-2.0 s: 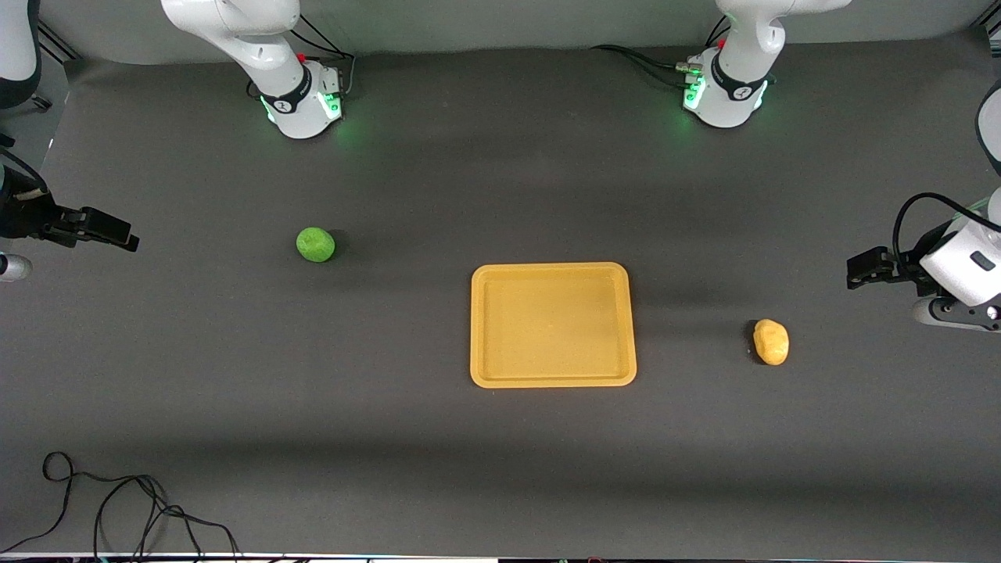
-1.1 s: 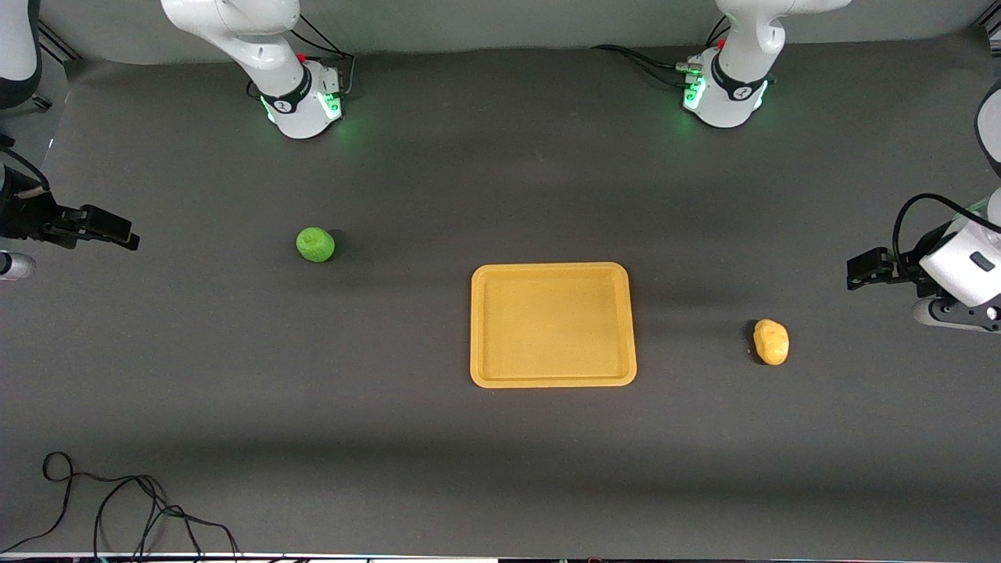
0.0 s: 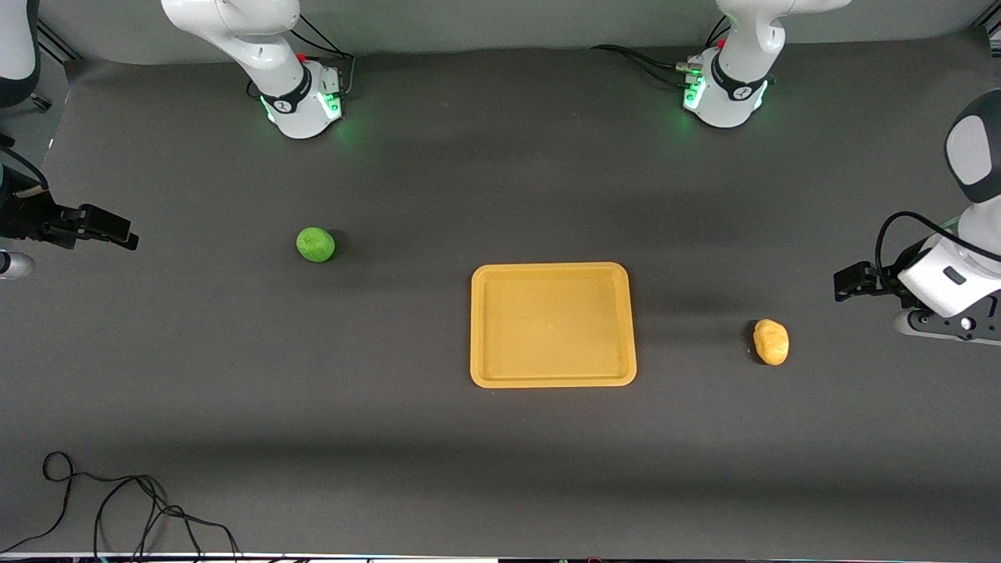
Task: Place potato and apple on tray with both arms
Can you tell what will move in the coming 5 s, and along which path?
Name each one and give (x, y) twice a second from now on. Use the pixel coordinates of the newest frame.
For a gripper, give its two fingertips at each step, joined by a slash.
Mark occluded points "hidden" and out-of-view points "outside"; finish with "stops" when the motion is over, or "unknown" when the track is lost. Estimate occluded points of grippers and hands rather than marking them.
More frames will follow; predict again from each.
yellow potato: (771, 341) (771, 341) (771, 341) (771, 341) (774, 342) (762, 342) (720, 342) hidden hidden hidden (600, 333)
robot's left gripper: (839, 295)/(900, 301) (823, 303)/(880, 309) (796, 326)/(846, 333) (773, 334)/(816, 341) (760, 340)/(796, 346) (768, 342)/(794, 345) (672, 339)/(698, 336) (599, 321)/(623, 316) (603, 325)/(630, 319) (600, 333)/(643, 324) (686, 324)/(738, 311)

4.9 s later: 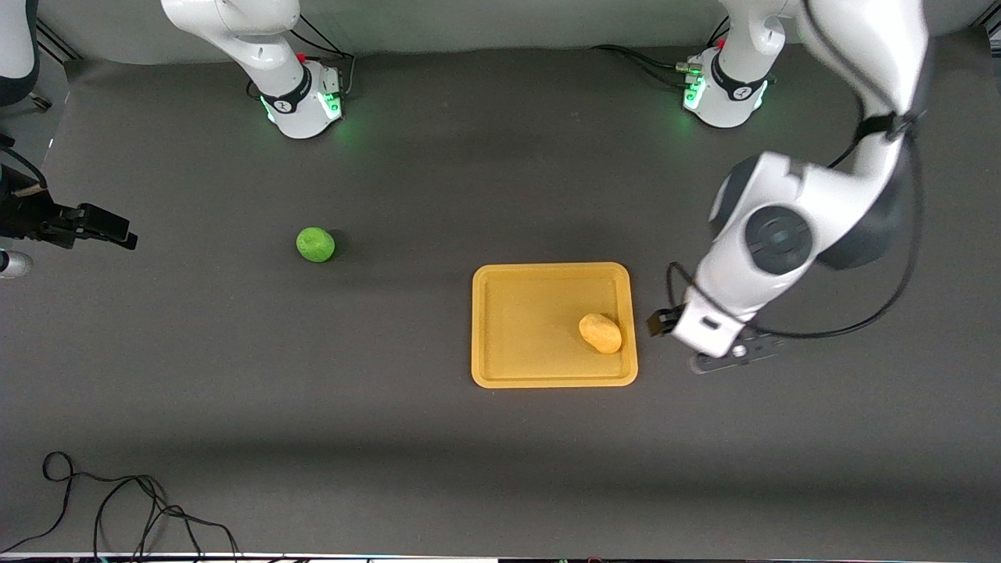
green apple: (316, 244) (316, 244) (316, 244) (316, 244) (316, 244) (316, 244) (316, 244) (304, 242) (254, 236) hidden hidden
robot's left gripper: (660, 331)/(710, 318) (764, 304)/(822, 295) (839, 285)/(901, 287) (836, 279)/(897, 283) (833, 276)/(893, 281) (827, 281)/(886, 287) (827, 283)/(885, 289) (825, 283)/(884, 289) (831, 282)/(892, 289) (852, 256)/(920, 264) (850, 259)/(917, 265)
robot's right gripper: (75, 243)/(132, 244) (76, 244)/(134, 245) (169, 222)/(225, 218) (195, 187)/(247, 182) (247, 230)/(292, 225) (278, 245)/(318, 242) (289, 247)/(327, 244) (298, 252)/(327, 249) (254, 245)/(288, 243) (210, 249)/(252, 246) (366, 286)/(410, 288)

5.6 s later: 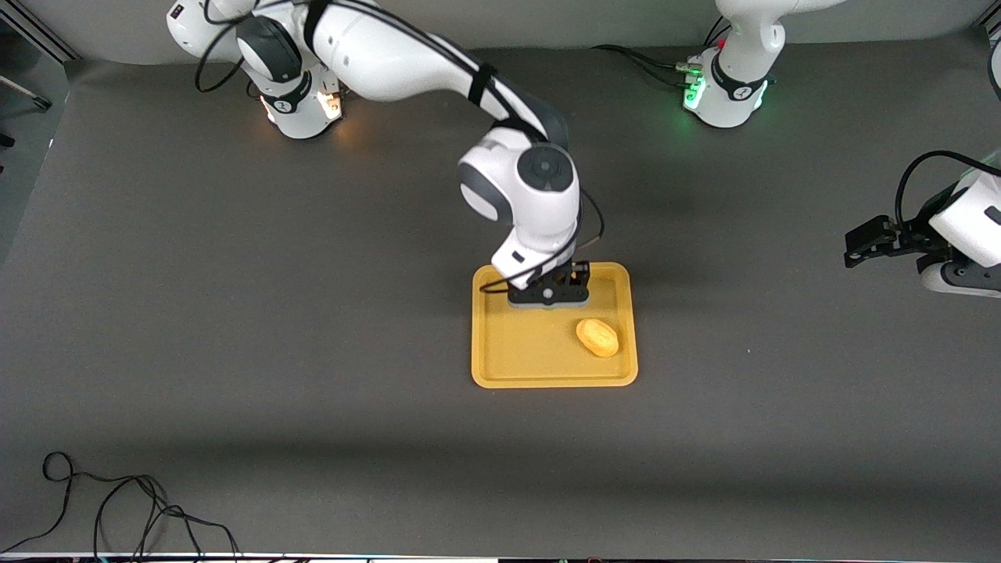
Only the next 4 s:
robot's right gripper: (528, 296)/(564, 296) (518, 329)/(551, 329) (517, 333)/(552, 333) (511, 338)/(553, 337) (489, 332)/(535, 336) (391, 290)/(448, 302) (225, 272)/(292, 278) (69, 249)/(135, 248) (60, 243)/(122, 243)

